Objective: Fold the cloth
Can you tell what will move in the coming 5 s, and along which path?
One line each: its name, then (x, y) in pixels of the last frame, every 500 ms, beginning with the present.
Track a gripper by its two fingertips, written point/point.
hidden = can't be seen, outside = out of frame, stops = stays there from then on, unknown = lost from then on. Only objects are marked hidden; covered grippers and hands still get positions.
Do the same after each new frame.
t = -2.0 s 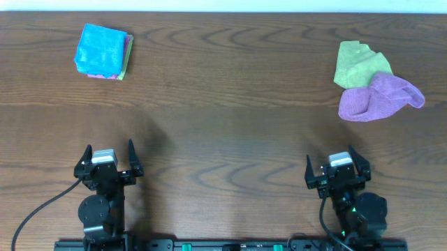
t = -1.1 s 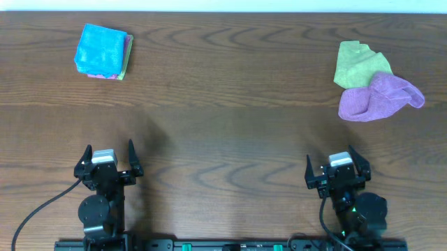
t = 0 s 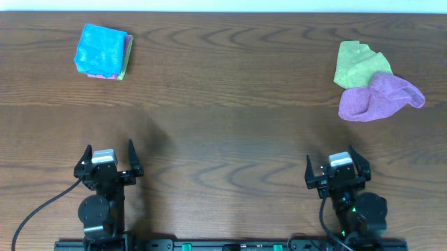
robot's right gripper: (308, 157)/(346, 147) (308, 157)/(346, 147) (328, 133)/(369, 135) (357, 71)/(396, 84) (378, 73)/(410, 90) (379, 83)/(402, 99) (389, 74)/(389, 74) (386, 78)/(402, 93) (390, 85)/(404, 99) (385, 73)/(395, 86) (385, 75)/(386, 76)

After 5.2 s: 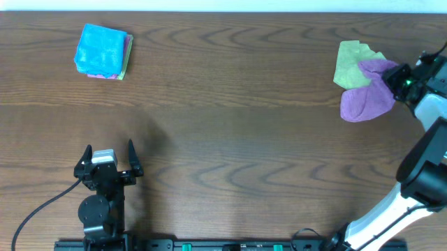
purple cloth: (375, 92) (380, 63) (320, 73) (295, 109) (327, 108) (244, 102) (234, 128) stops
robot's right gripper: (386, 69)/(386, 69) (400, 39)/(400, 39) (312, 19)/(312, 19) (324, 89)/(324, 89) (340, 78)/(340, 78) (290, 88)/(303, 90) (307, 89)/(340, 95) (276, 79)/(276, 79) (254, 95)/(255, 95) (248, 95)/(259, 89) (248, 102)/(262, 93)

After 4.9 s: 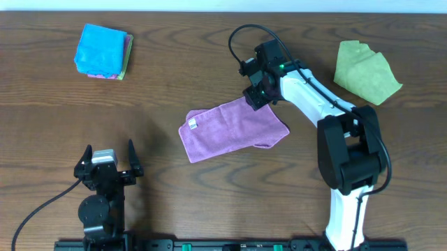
purple cloth: (234, 128) (234, 128) (237, 120) (242, 102) (245, 79) (256, 80) (268, 87) (272, 89) stops
robot's right gripper: (248, 102)/(261, 93) (251, 104)/(264, 95) (258, 100)/(258, 100) (264, 60)/(264, 60) (272, 34)/(272, 34) (294, 43)/(295, 43) (260, 83)/(291, 66) (251, 74)/(274, 56) (247, 82)/(267, 64) (244, 82)/(260, 67) (250, 75)/(252, 74)

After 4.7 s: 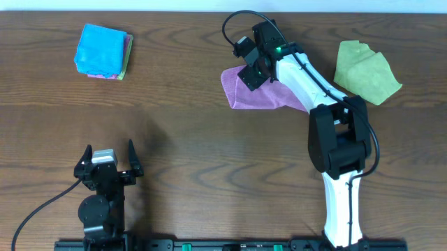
purple cloth: (272, 89) (272, 89) (268, 94) (264, 101) (263, 105) (263, 105) (263, 105) (265, 109) (268, 111) stops
robot's left gripper: (92, 146)/(130, 141) (92, 146)/(130, 141) (92, 146)/(130, 141) (92, 146)/(130, 141) (92, 146)/(130, 141) (92, 146)/(130, 141) (97, 149)/(127, 138) (99, 149)/(125, 137) (102, 149)/(126, 136) (102, 148)/(125, 136) (117, 145)/(138, 137)
robot's right gripper: (244, 80)/(259, 66) (251, 76)/(251, 76) (248, 88)/(248, 88) (229, 156)/(247, 140) (245, 114)/(267, 101) (277, 105)/(301, 98) (270, 91)/(294, 83) (274, 114)/(293, 109) (286, 142)/(304, 140) (288, 119)/(309, 118) (278, 107)/(297, 106)

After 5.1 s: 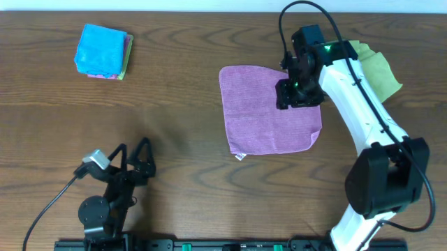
purple cloth: (270, 112) (270, 112) (270, 112) (270, 112) (270, 112) (270, 112) (270, 112) (270, 112) (270, 112) (268, 112) (254, 112)
robot's left gripper: (125, 145)/(147, 139) (145, 142)/(167, 145) (187, 95)/(210, 104) (218, 57)/(240, 68) (224, 63)/(246, 74) (243, 71)/(264, 81) (232, 59)/(256, 69) (230, 72)/(238, 76) (232, 76)/(233, 76) (226, 82)/(226, 82) (208, 92)/(208, 92)
robot's right gripper: (278, 106)/(296, 104) (312, 79)/(340, 78) (317, 89)/(345, 87) (339, 102)/(379, 102) (342, 110)/(387, 109) (341, 114)/(386, 114) (341, 115)/(385, 114) (342, 115)/(384, 115) (342, 115)/(383, 116) (342, 115)/(383, 116) (332, 110)/(340, 110)

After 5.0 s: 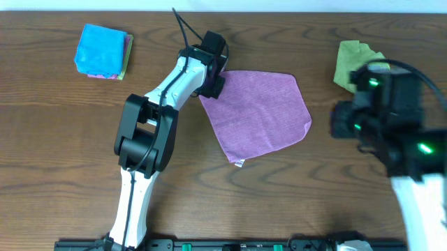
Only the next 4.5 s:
purple cloth: (254, 112) (254, 112) (253, 113) (253, 113) (253, 113) (252, 120) (251, 141) (251, 144) stops
robot's left gripper: (208, 92)/(208, 92) (207, 92)/(208, 92) (207, 94)/(208, 94) (207, 95)/(207, 95) (207, 95)/(207, 95) (206, 106)/(206, 106) (203, 125)/(203, 125) stops
robot's right gripper: (332, 110)/(340, 110) (283, 117)/(283, 117) (277, 97)/(277, 97) (275, 96)/(275, 96) (281, 91)/(281, 91) (280, 98)/(280, 98) (279, 124)/(279, 124) (296, 105)/(299, 106) (288, 103)/(295, 107) (287, 105)/(296, 111)

